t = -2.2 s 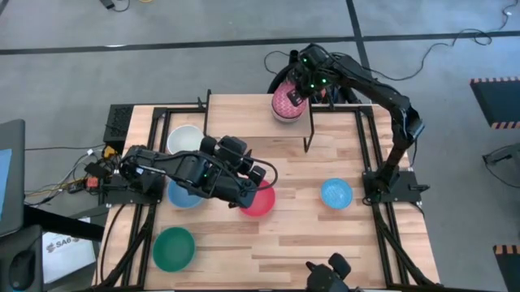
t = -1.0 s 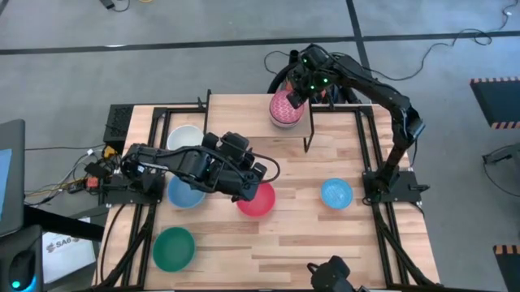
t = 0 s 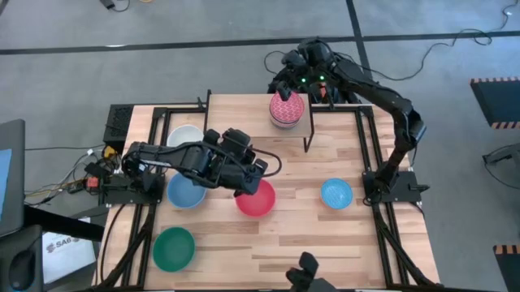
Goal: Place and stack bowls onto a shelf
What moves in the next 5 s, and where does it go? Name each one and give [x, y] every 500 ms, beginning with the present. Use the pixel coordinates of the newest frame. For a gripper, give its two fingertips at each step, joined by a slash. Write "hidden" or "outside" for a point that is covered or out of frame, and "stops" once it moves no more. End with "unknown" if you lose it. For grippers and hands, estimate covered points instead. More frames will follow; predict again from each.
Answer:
blue patterned bowl: [336, 194] [336, 194] [336, 194] [336, 194] [336, 194] [336, 194] [336, 194] [336, 194] [333, 195] [327, 198] [326, 197]
robot's left gripper: [245, 140]/[252, 144] [249, 141]/[256, 145] [285, 165]/[290, 171] [314, 178]/[318, 182] [319, 177]/[324, 181] [320, 180]/[324, 184] [317, 184]/[321, 189] [321, 182]/[325, 186] [319, 190]/[323, 194] [319, 192]/[320, 193] [319, 192]/[320, 192]
robot's right gripper: [268, 85]/[272, 79] [283, 81]/[284, 75] [328, 137]/[332, 131] [354, 165]/[360, 160] [359, 169]/[366, 165] [361, 170]/[368, 165] [360, 171]/[367, 166] [354, 173]/[362, 168] stops

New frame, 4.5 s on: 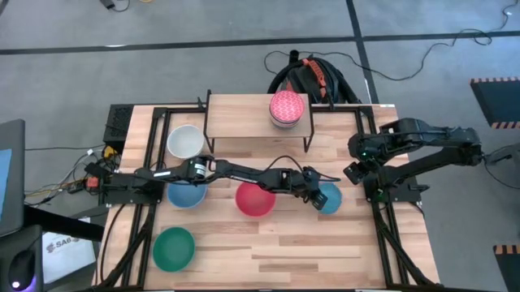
blue patterned bowl: [327, 198] [326, 197] [323, 194] [310, 180] [296, 175] [294, 178] [297, 171] [300, 165] [302, 163] [302, 157] [304, 145]
robot's left gripper: [319, 192]/[320, 193] [319, 192]/[320, 192] [312, 180]/[312, 180] [297, 167]/[297, 167] [281, 163]/[281, 163] [285, 165]/[285, 165] [287, 160]/[287, 160] [284, 148]/[284, 148] [292, 150]/[292, 150] [291, 139]/[291, 139] [288, 133]/[288, 133]
robot's right gripper: [353, 176]/[360, 171] [354, 176]/[360, 171] [342, 180]/[347, 170] [322, 174]/[328, 162] [306, 173]/[314, 161] [304, 174]/[307, 165] [310, 160]/[315, 151] [319, 160]/[326, 151] [320, 156]/[328, 144] [324, 153]/[330, 144] [323, 149]/[332, 140]

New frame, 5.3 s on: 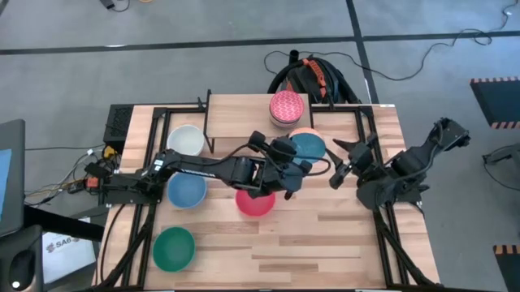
blue patterned bowl: [305, 147] [308, 145] [310, 143] [311, 137] [306, 135] [305, 115] [297, 104] [292, 101] stops
robot's left gripper: [292, 135]/[292, 135] [297, 136]/[297, 136] [295, 136]/[295, 136] [296, 132]/[296, 132] [304, 134]/[306, 135] [295, 124]/[302, 128] [273, 135]/[280, 139] [266, 143]/[272, 146] [264, 145]/[270, 148] [264, 144]/[270, 148] [258, 139]/[264, 142]
robot's right gripper: [326, 145]/[334, 136] [324, 148]/[331, 138] [325, 138]/[330, 132] [322, 129]/[326, 125] [317, 122]/[318, 121] [314, 101]/[315, 100] [302, 90]/[303, 90] [299, 94]/[300, 93] [300, 96]/[300, 96] [294, 94]/[301, 89] [309, 91]/[316, 87]

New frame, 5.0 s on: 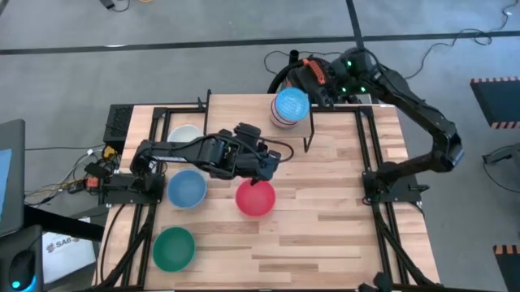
robot's left gripper: [258, 139]/[264, 142] [265, 128]/[271, 131] [264, 127]/[270, 130] [270, 104]/[276, 106] [271, 106]/[277, 108] [270, 105]/[276, 107] [270, 99]/[276, 102] [266, 101]/[272, 104] [266, 104]/[272, 107] [248, 143]/[254, 147] [231, 175]/[235, 179]
robot's right gripper: [309, 91]/[316, 87] [308, 94]/[314, 91] [302, 96]/[307, 93] [304, 95]/[310, 92] [306, 95]/[312, 92] [307, 95]/[312, 92] [309, 92]/[315, 89] [303, 97]/[308, 94] [307, 94]/[312, 90] [316, 120]/[319, 116] [304, 162]/[308, 158]

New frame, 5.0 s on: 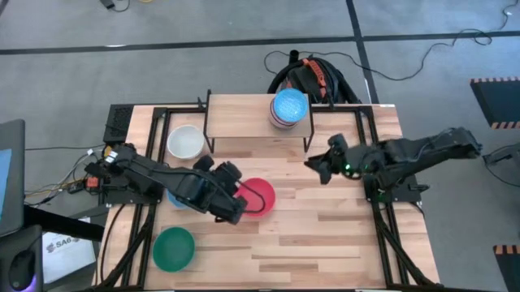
red bowl: [255, 197] [255, 197] [255, 197] [255, 197] [254, 199] [252, 197] [244, 165] [246, 118] [244, 114] [241, 110] [241, 108]
robot's left gripper: [231, 175]/[235, 179] [224, 181]/[226, 184] [221, 171]/[226, 175] [221, 166]/[226, 170] [218, 169]/[222, 173] [210, 168]/[214, 171] [208, 166]/[211, 170] [212, 143]/[216, 146] [216, 135]/[221, 137] stops
robot's right gripper: [304, 162]/[308, 158] [294, 184]/[299, 180] [275, 186]/[280, 183] [267, 189]/[272, 185] [265, 189]/[267, 188] [260, 181]/[260, 181] [248, 144]/[248, 144] [249, 91]/[250, 91] [241, 79]/[241, 79] [239, 87]/[239, 87] [241, 89]/[241, 88]

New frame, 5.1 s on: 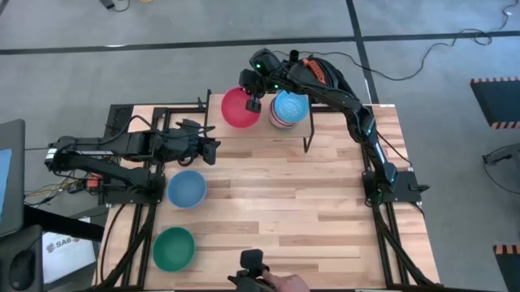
green bowl: [174, 249] [174, 249] [174, 249] [174, 249] [174, 249] [174, 249] [174, 249] [174, 249] [174, 248] [176, 248] [185, 249]
robot's left gripper: [216, 139]/[220, 142] [216, 140]/[221, 142] [216, 139]/[220, 142] [216, 139]/[220, 142] [211, 136]/[216, 138] [199, 140]/[203, 142] [189, 154]/[193, 158] [179, 166]/[182, 170] [177, 174]/[181, 179] [178, 179]/[182, 183] [177, 180]/[182, 184]
robot's right gripper: [241, 90]/[241, 89] [242, 91]/[243, 90] [242, 94]/[243, 90] [240, 92]/[241, 88] [238, 83]/[239, 78] [227, 106]/[228, 101] [211, 156]/[212, 151] [196, 206]/[197, 202] [192, 235]/[195, 230] [191, 241]/[198, 232] [197, 237]/[203, 230]

